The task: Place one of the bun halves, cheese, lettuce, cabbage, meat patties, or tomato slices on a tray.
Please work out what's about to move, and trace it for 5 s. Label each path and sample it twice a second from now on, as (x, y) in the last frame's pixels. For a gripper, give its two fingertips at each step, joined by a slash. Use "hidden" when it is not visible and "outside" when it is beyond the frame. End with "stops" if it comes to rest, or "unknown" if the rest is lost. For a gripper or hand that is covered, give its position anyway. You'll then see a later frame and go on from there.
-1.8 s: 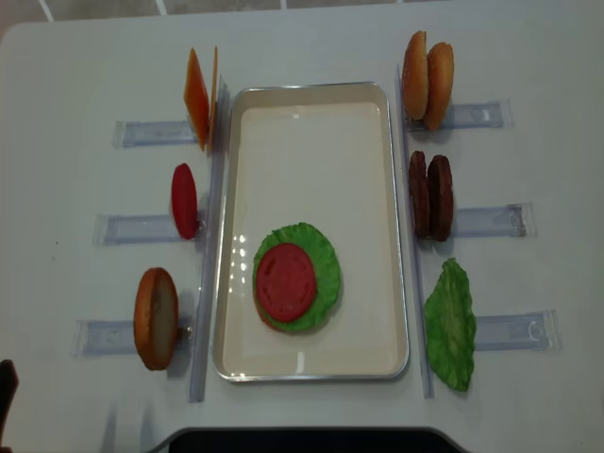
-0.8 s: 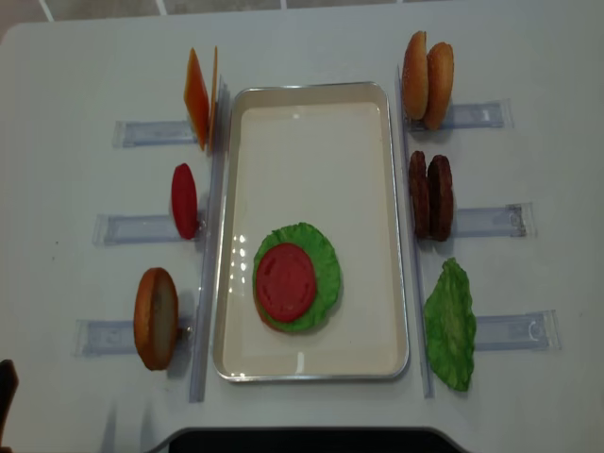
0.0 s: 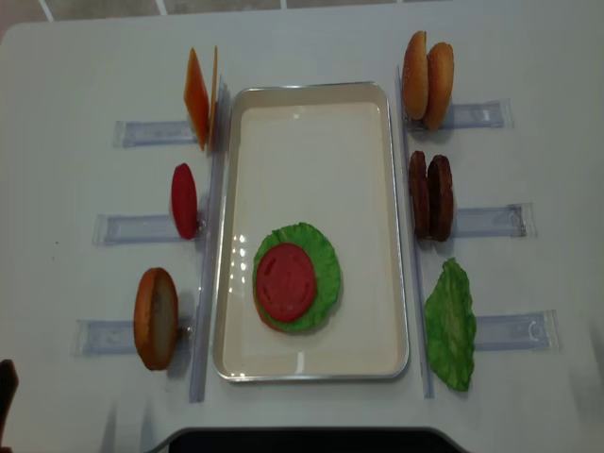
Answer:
right gripper: outside outside (591, 159)/(602, 154) (547, 167)/(574, 162) (504, 176)/(544, 171) (463, 182)/(510, 176) (425, 185)/(470, 178) (402, 187)/(445, 180) (399, 190)/(441, 183) (395, 194)/(436, 187) (396, 196)/(436, 190)

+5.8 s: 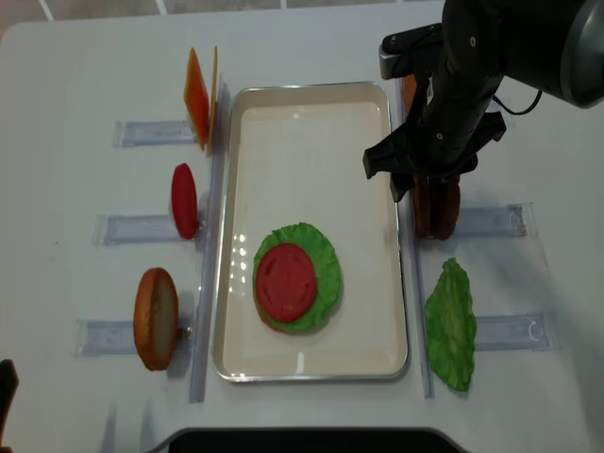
brown meat patty: (420, 194) (421, 194) (421, 191) (421, 183) (424, 174) (450, 165) (477, 153) (495, 151) (479, 199) (413, 258) (328, 275)
right gripper: (396, 200)/(437, 195) (405, 196)/(434, 194) (413, 190)/(433, 189) (416, 175)/(434, 173) (420, 160)/(436, 158) (443, 153)/(455, 153) (474, 140)/(482, 142) (492, 138)/(498, 142) (472, 197)/(472, 200) (408, 269)/(399, 269) (332, 290)/(322, 292)

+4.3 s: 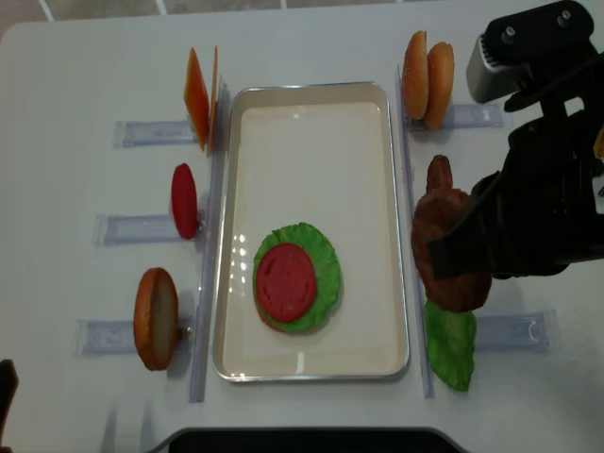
brown meat patty: (451, 250) (365, 268) (288, 281) (264, 273) (265, 256) (266, 256) (268, 272) (277, 270) (284, 263) stops
right gripper: (442, 260)/(432, 260) (365, 281)/(356, 282) (297, 293)/(287, 294) (275, 263)/(267, 258) (279, 245)/(273, 240) (281, 247)/(276, 240) (281, 263)/(277, 257) (289, 260)/(285, 255) (296, 253)/(291, 248) stops

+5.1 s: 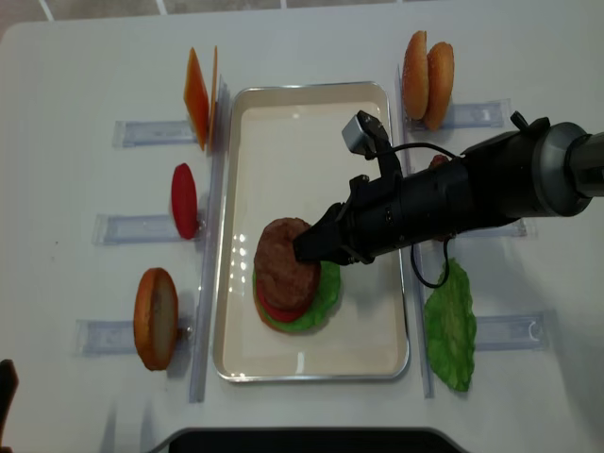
right gripper: (299, 256)/(294, 250) (299, 256)/(294, 250) (307, 258)/(293, 250) (317, 260)/(304, 252) (326, 254)/(311, 246) (340, 243)/(324, 236) (387, 241)/(370, 230) (515, 232)/(492, 231) outside outside outside

